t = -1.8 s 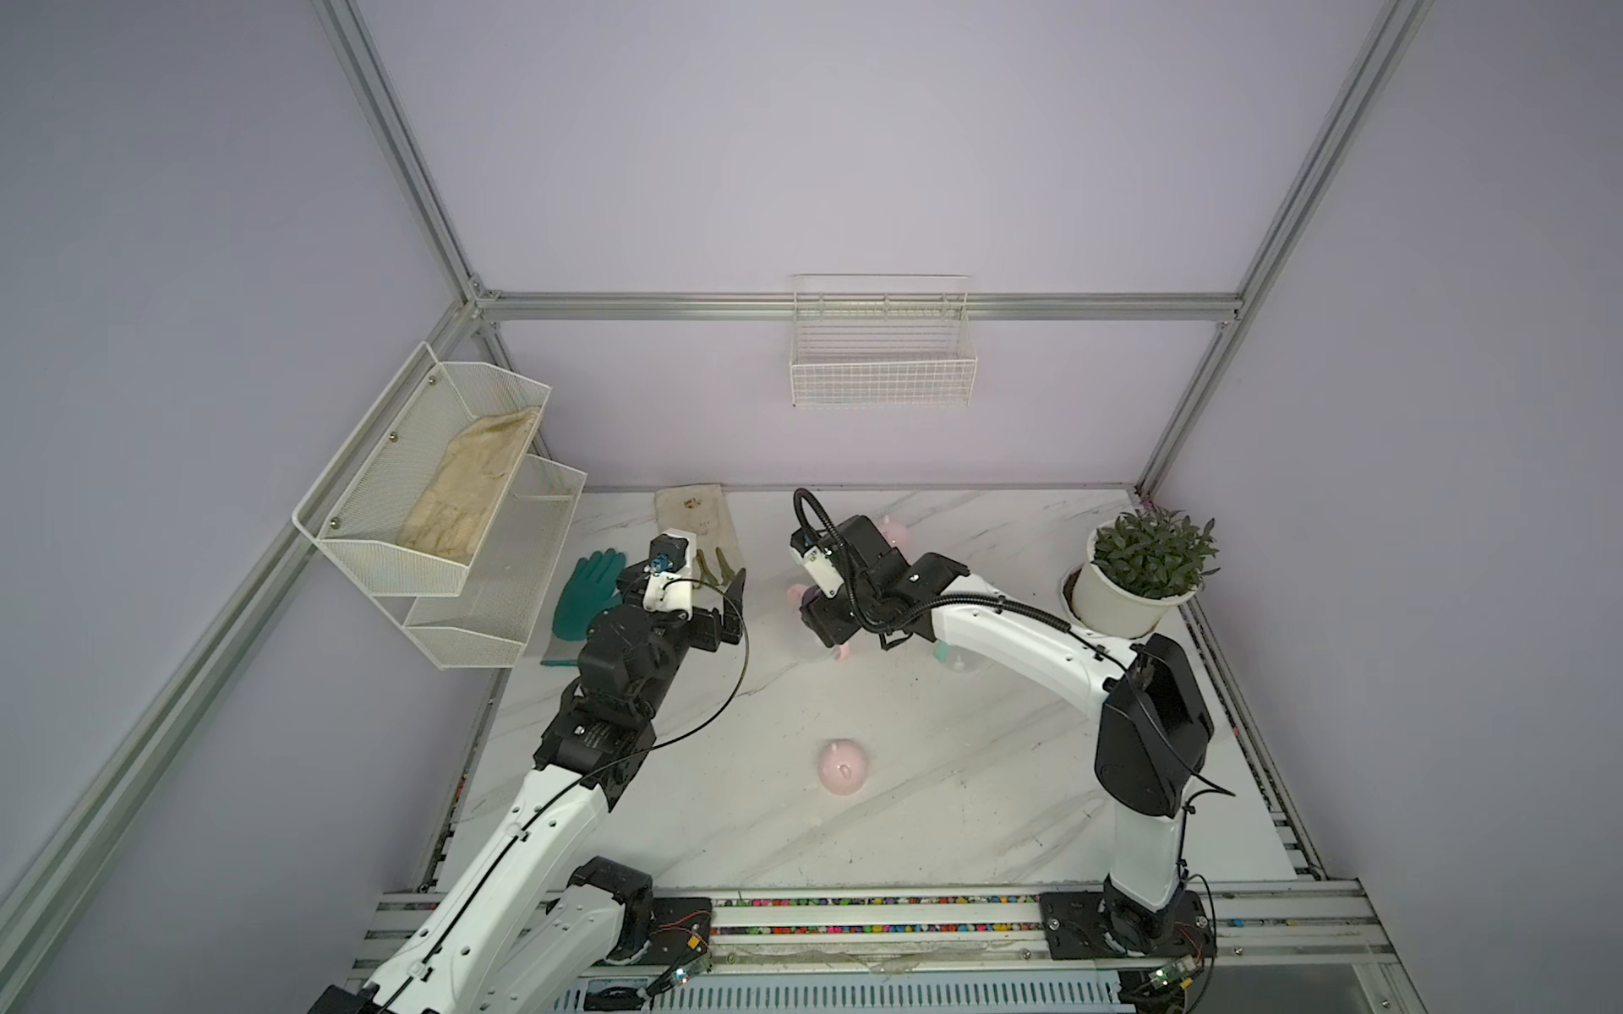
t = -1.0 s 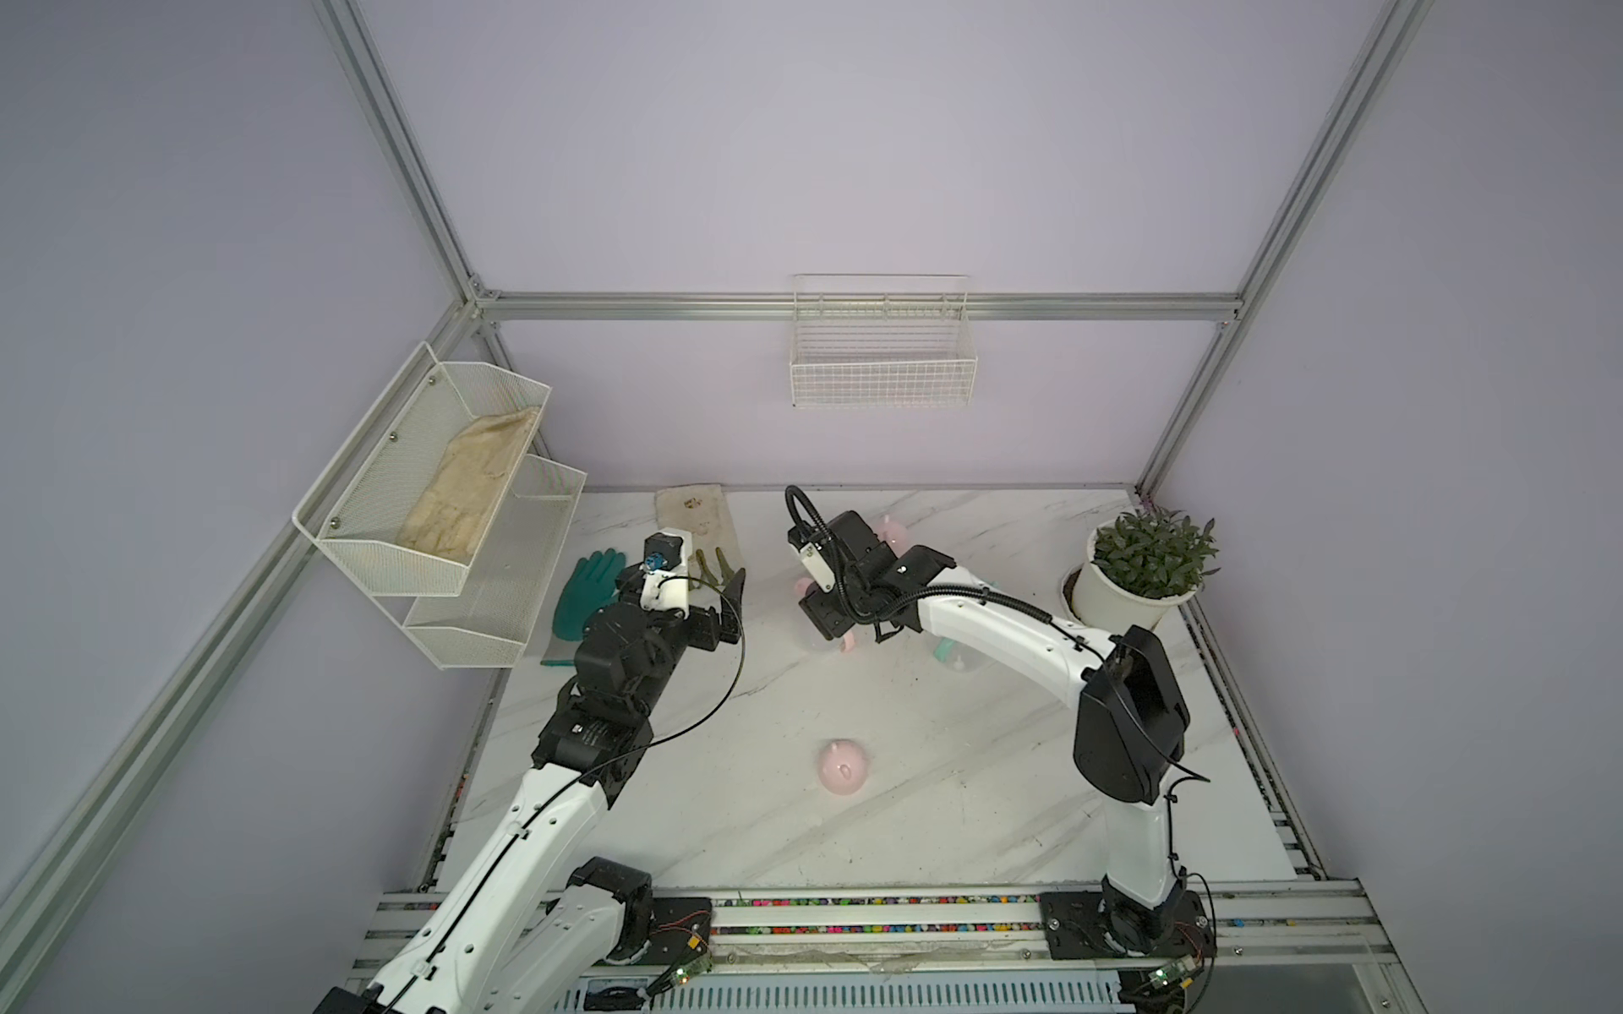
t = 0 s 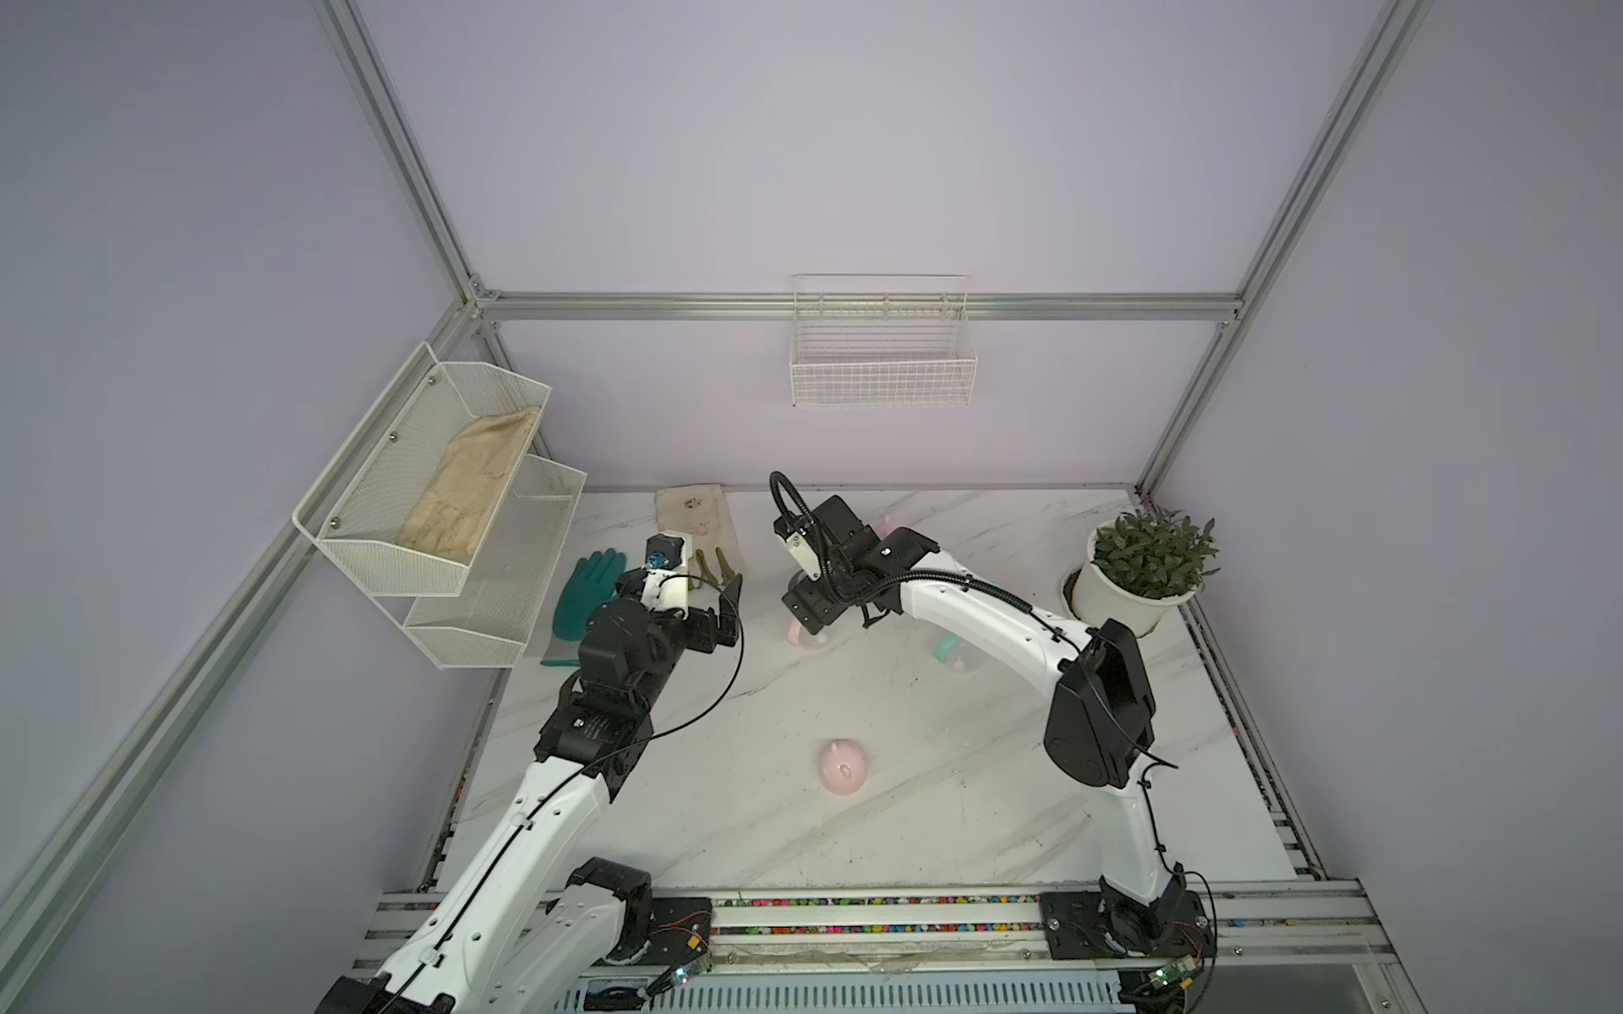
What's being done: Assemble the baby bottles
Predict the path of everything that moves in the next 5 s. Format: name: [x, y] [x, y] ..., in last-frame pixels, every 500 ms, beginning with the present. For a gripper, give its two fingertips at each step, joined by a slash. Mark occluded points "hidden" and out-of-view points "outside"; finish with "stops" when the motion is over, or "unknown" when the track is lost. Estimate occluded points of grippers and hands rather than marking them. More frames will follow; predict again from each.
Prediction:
robot's right gripper: [795, 608]/[837, 570] [826, 672]/[864, 628] [822, 768]/[863, 727] [820, 776]/[860, 741] [825, 775]/[857, 747] [795, 663]/[829, 638] [788, 546]/[822, 527] [792, 571]/[825, 551] stops

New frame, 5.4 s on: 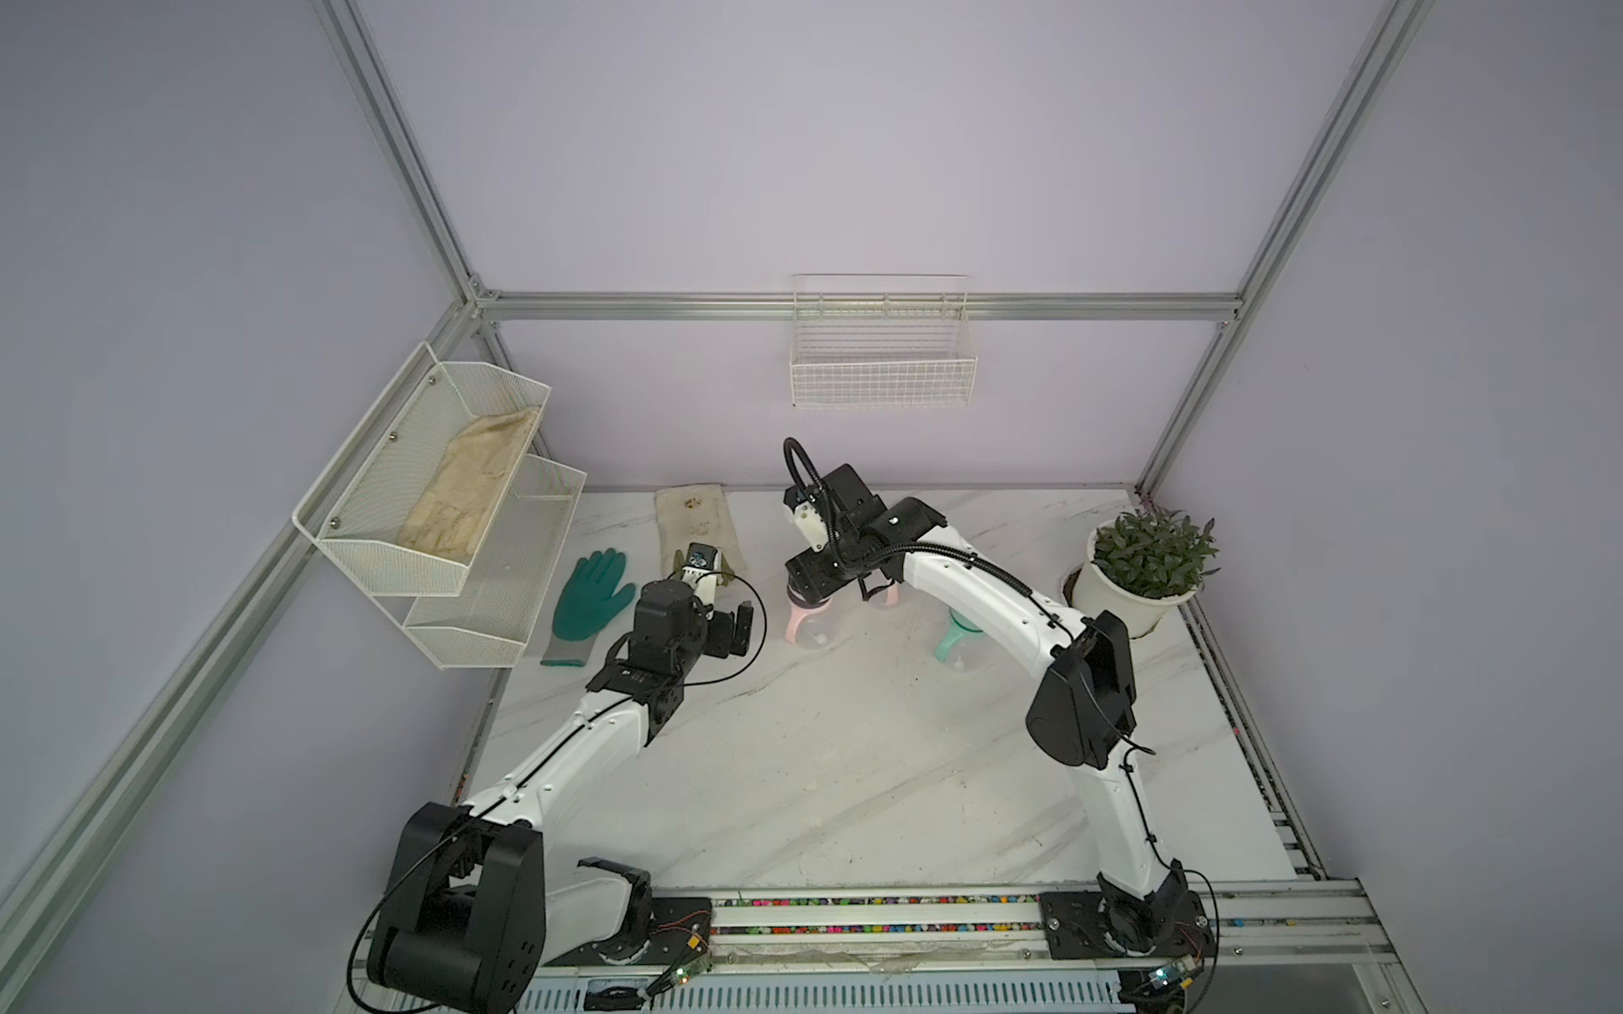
robot's left gripper: [685, 591]/[748, 605] [703, 605]/[761, 619] [715, 607]/[770, 621] [713, 604]/[769, 618] [706, 557]/[766, 571] [732, 539]/[783, 554] [747, 547]/[794, 561] stops
robot's right gripper: [792, 584]/[828, 561] [791, 580]/[825, 559] [786, 584]/[822, 559] [784, 577]/[821, 551] [809, 527]/[835, 514] [816, 541]/[834, 533] [808, 548]/[823, 541] [801, 555]/[815, 549] stops

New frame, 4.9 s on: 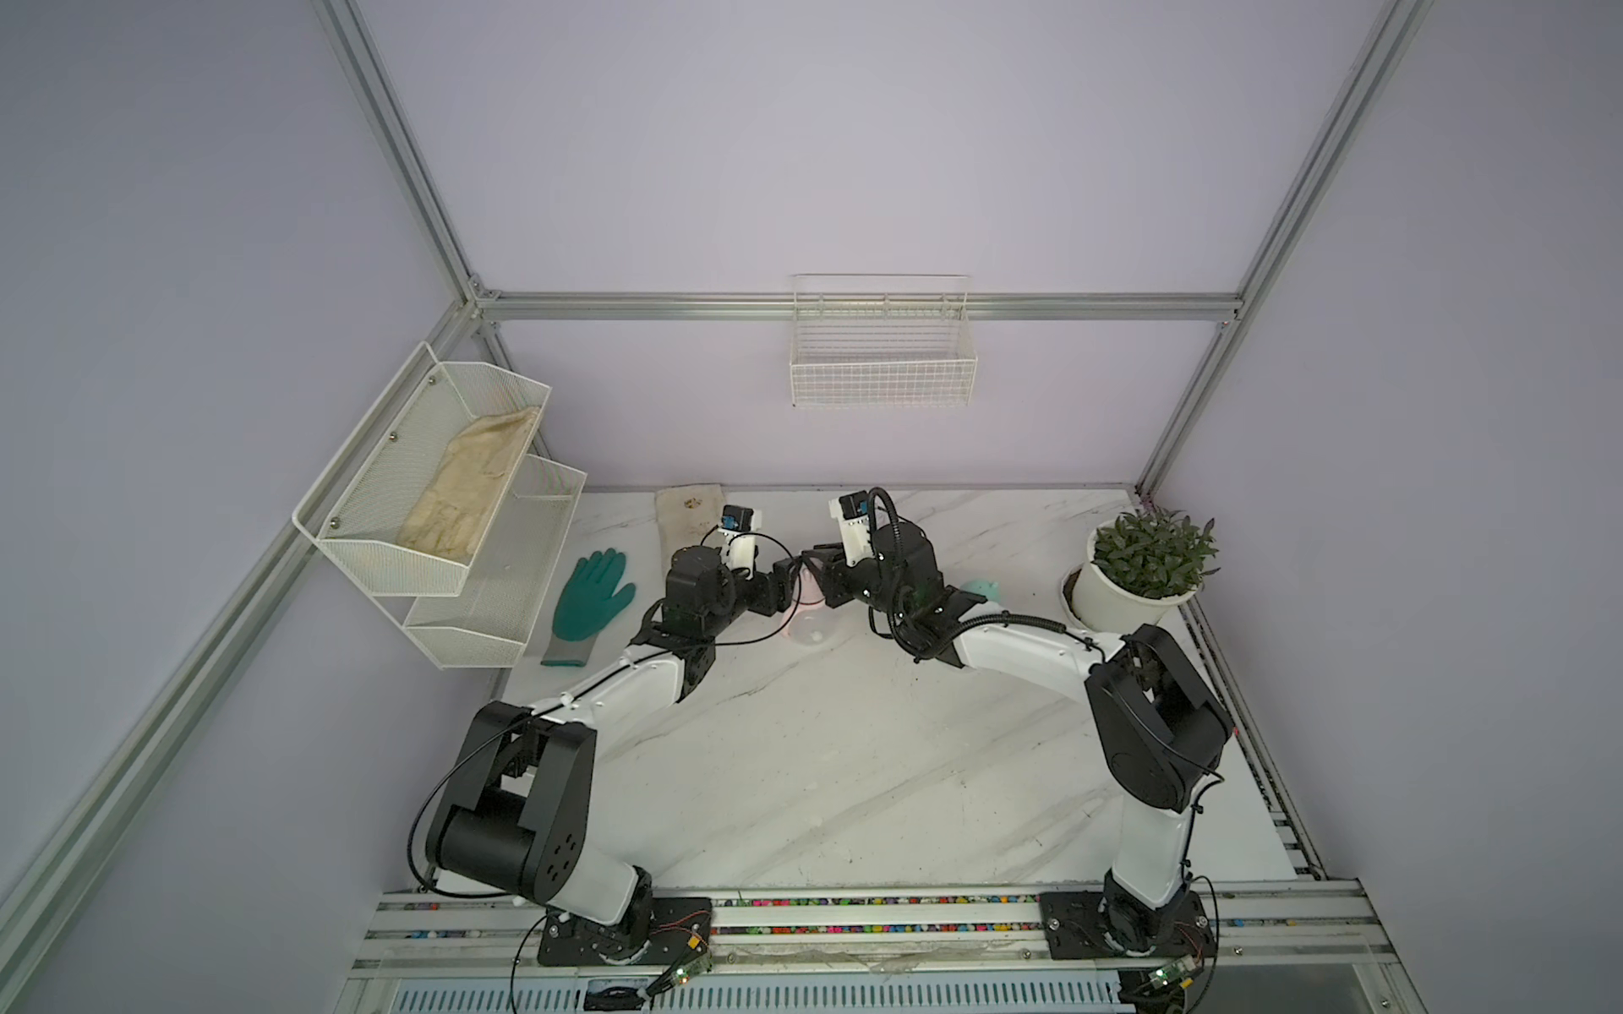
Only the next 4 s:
robot's left gripper: [762, 553]/[803, 566] [717, 561]/[778, 574] [690, 561]/[756, 572] [633, 566]/[698, 570] [607, 597]/[669, 594] [618, 618]/[678, 614] stops
robot's right gripper: [801, 563]/[814, 558] [788, 559]/[801, 554] [794, 547]/[816, 539] [837, 506]/[884, 490] [987, 533]/[1043, 533] [996, 578]/[1052, 577] [1012, 594]/[1067, 595] [1016, 603]/[1071, 603] unknown

